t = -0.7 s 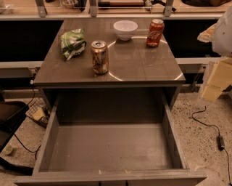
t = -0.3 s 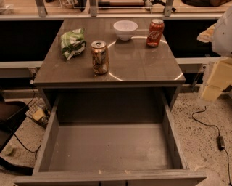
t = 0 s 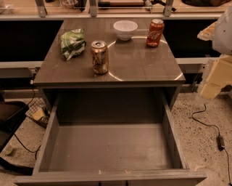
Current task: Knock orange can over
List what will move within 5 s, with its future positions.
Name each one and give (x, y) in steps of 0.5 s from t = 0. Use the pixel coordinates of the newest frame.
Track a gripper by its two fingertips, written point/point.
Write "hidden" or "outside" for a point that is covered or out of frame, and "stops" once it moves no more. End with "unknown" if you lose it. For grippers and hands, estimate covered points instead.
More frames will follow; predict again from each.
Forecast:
robot gripper: (201, 100)/(198, 36) (183, 80)/(191, 25) (160, 61)/(171, 14) (141, 47)/(154, 7) (137, 44)/(153, 6) (124, 52)/(140, 18) (112, 59)/(127, 30) (100, 65)/(115, 39) (94, 63)/(106, 44) (90, 59)/(101, 48) (89, 59)/(99, 48)

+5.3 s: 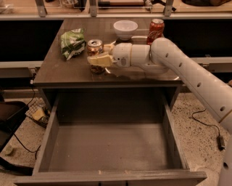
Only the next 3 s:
orange can: (96, 56) (98, 48) (100, 40) (106, 42) (108, 47) (109, 54) (111, 60)
robot gripper: (88, 60)/(98, 49) (90, 52)/(98, 41) (92, 45)/(99, 33) (98, 49)/(103, 36) (102, 55)/(105, 42) (103, 61)/(107, 48) (105, 68)/(108, 54)

